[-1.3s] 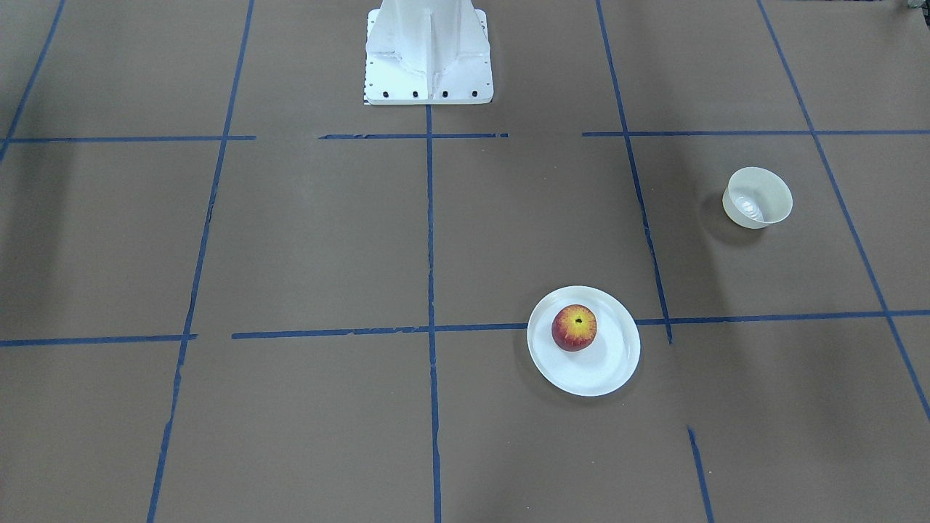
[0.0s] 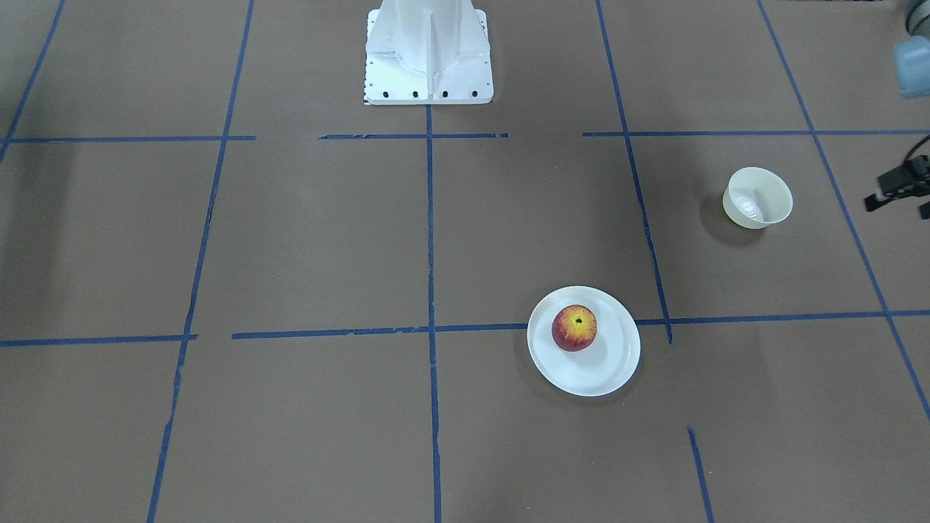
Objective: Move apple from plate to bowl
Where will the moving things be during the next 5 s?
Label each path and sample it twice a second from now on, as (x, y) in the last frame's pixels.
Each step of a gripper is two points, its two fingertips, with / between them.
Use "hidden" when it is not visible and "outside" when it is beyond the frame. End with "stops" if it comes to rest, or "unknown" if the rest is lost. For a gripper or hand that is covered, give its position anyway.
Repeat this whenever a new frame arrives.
red-yellow apple: (574, 328) (574, 328) (574, 328) (574, 328) (574, 328) (574, 328) (579, 325) (645, 275) (711, 225) (768, 182) (763, 184)
black robot gripper: (869, 206)/(923, 214) (771, 244)/(828, 256) (673, 282)/(732, 299) (577, 319)/(640, 340) (553, 331)/(606, 348) (552, 330)/(600, 346) (557, 326)/(601, 340) (623, 275)/(667, 284) (689, 224)/(733, 228) (746, 179)/(791, 179) (742, 181)/(787, 182)

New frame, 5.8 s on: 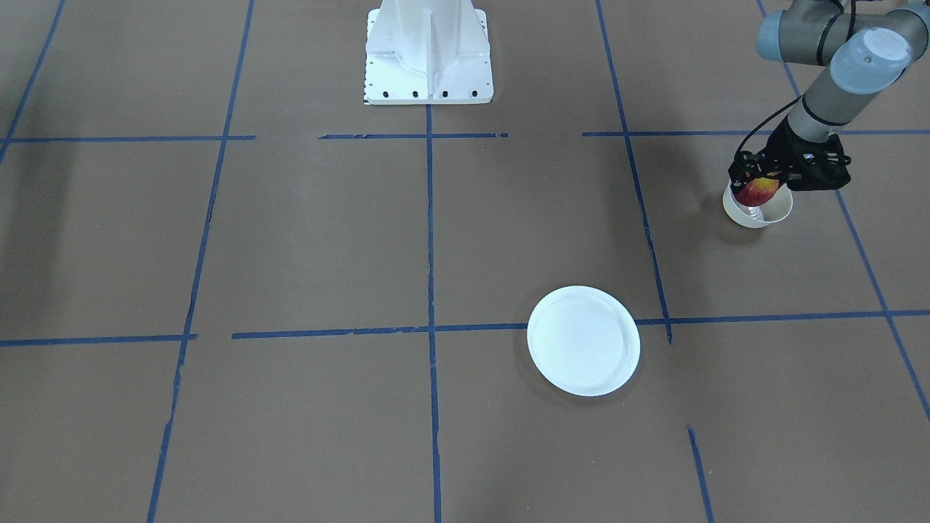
black robot gripper: (735, 185)/(780, 186) (741, 174)/(786, 176) (747, 163)/(792, 165) (751, 155)/(796, 158) outside outside outside outside outside outside outside

